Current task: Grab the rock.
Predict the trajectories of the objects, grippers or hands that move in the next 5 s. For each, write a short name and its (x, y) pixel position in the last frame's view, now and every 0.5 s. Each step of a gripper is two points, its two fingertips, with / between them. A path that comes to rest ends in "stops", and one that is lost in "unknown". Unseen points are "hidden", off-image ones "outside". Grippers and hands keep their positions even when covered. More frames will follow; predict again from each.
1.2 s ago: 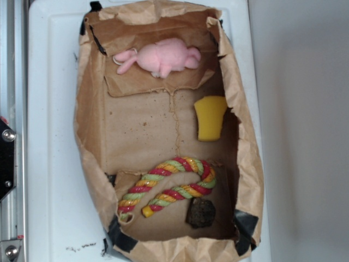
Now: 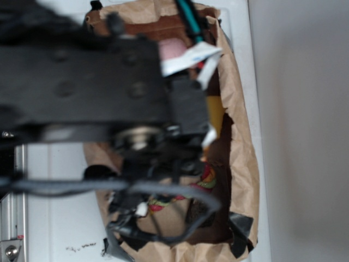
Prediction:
multicolored twisted rope: (169, 186) (169, 186) (169, 186) (169, 186) (169, 186) (169, 186) (169, 186) (169, 186) (169, 185) (168, 182) (162, 180)
black robot gripper: (143, 196)/(184, 153) (160, 195)/(203, 158) (149, 200)/(191, 164) (145, 209)/(186, 175) (152, 224)/(192, 191) (165, 219)/(204, 186) (172, 215)/(210, 182) (169, 216)/(210, 187) (168, 217)/(212, 192) (173, 217)/(217, 194) (177, 215)/(216, 196)

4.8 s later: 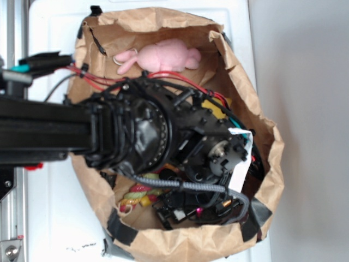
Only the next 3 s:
multicolored twisted rope: (165, 180) (158, 180) (143, 176) (138, 174) (136, 172) stops
black robot gripper: (176, 217)/(219, 196) (179, 211)/(211, 196) (157, 214)/(184, 201) (158, 190)/(185, 174) (158, 172)/(185, 156) (155, 164)/(185, 153) (153, 156)/(185, 150)

